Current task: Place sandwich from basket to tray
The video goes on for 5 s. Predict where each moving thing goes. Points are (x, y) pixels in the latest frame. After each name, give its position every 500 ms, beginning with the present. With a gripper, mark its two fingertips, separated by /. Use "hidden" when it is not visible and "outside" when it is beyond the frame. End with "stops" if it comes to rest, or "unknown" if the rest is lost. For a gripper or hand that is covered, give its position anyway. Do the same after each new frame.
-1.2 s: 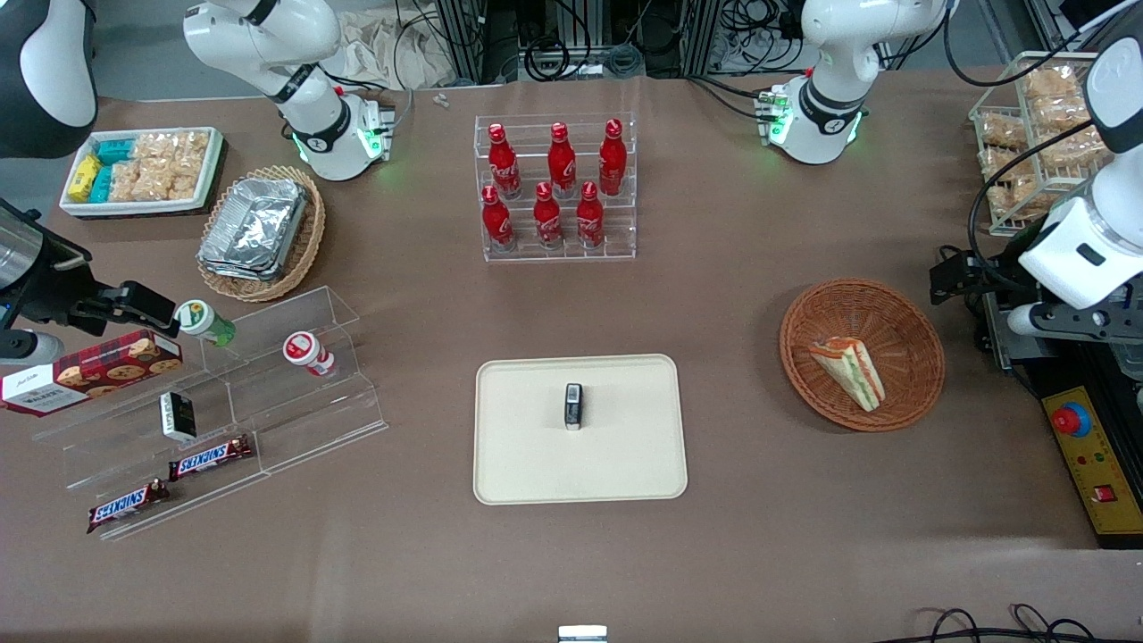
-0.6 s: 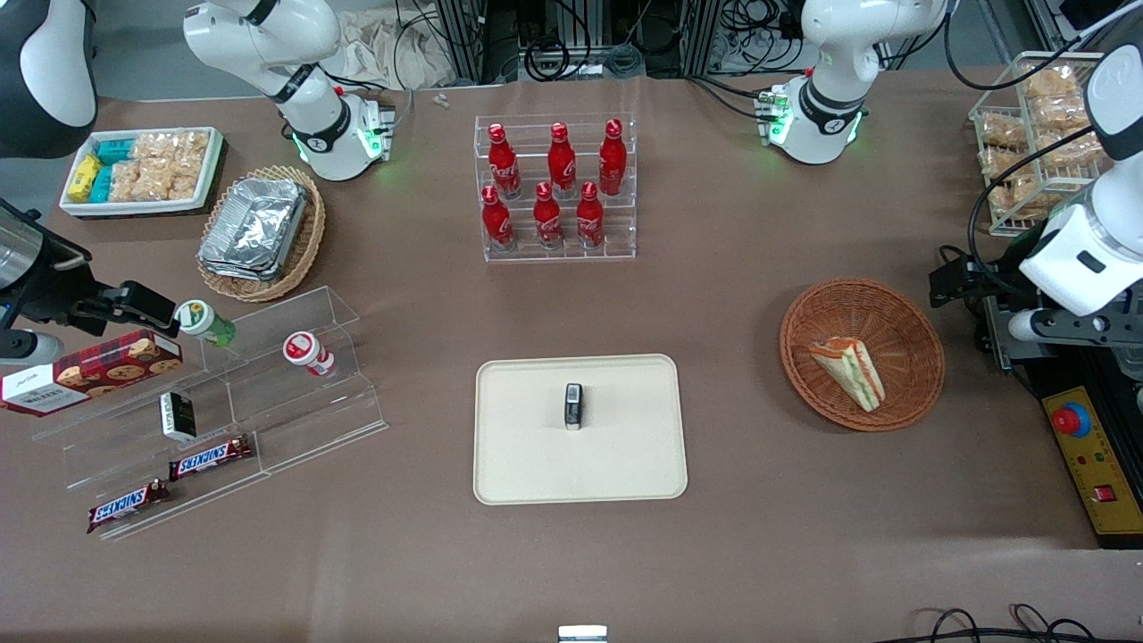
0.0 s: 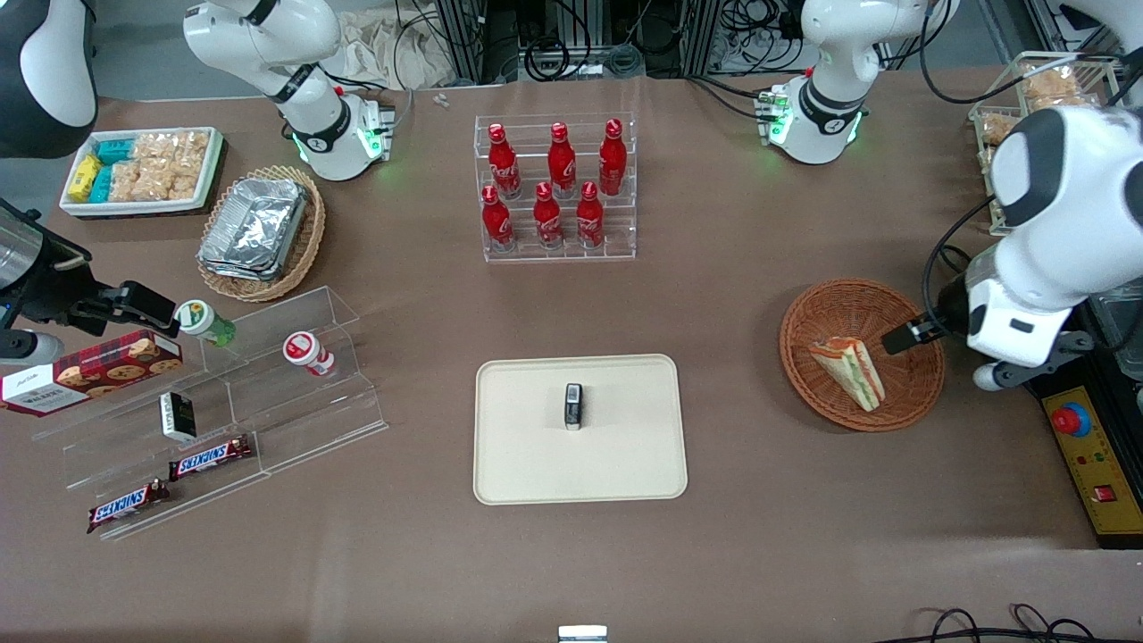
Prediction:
wrapped triangular sandwich: (850, 372) (850, 372) (850, 372) (850, 372) (850, 372) (874, 357) (917, 328) (858, 317) (706, 389) (665, 419) (657, 431)
gripper: (890, 350)/(943, 326) (857, 365)/(896, 335) (850, 365)/(885, 333) (839, 370)/(873, 338) (840, 371)/(864, 349) (861, 367)/(871, 357) (912, 324)/(921, 317) (858, 298)/(871, 295) (697, 361)/(708, 362) (666, 400)/(677, 401) (653, 417)/(663, 418)

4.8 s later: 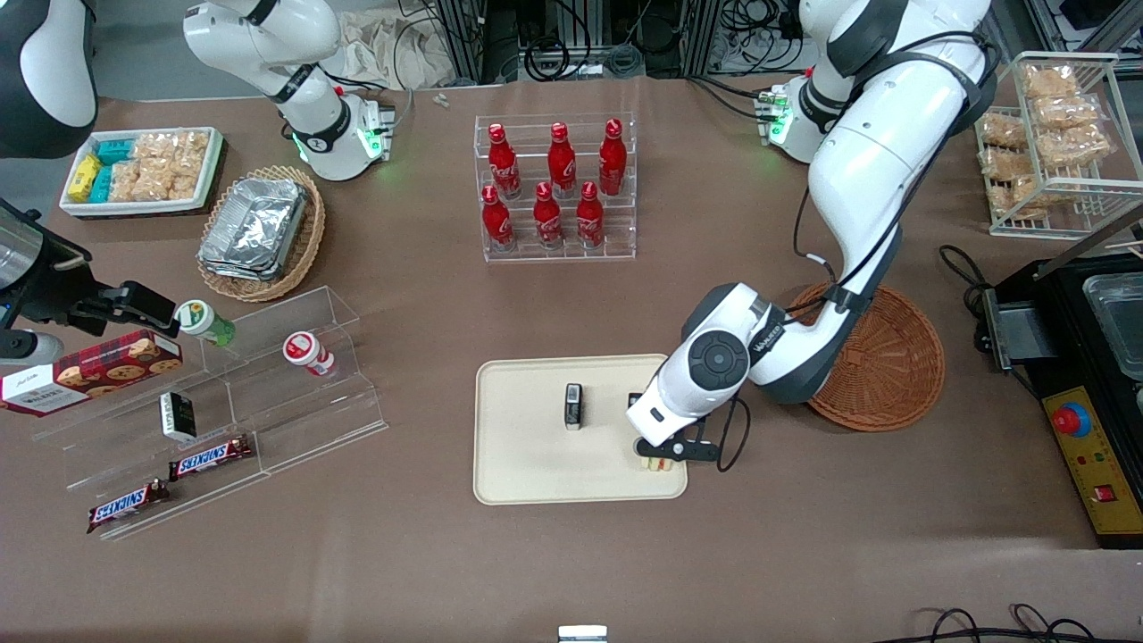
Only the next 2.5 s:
gripper: (654, 415)/(664, 416) (652, 418)/(663, 418) (639, 420)/(683, 421) (676, 436)/(729, 427) (809, 408)/(867, 392) (925, 343)/(985, 334)

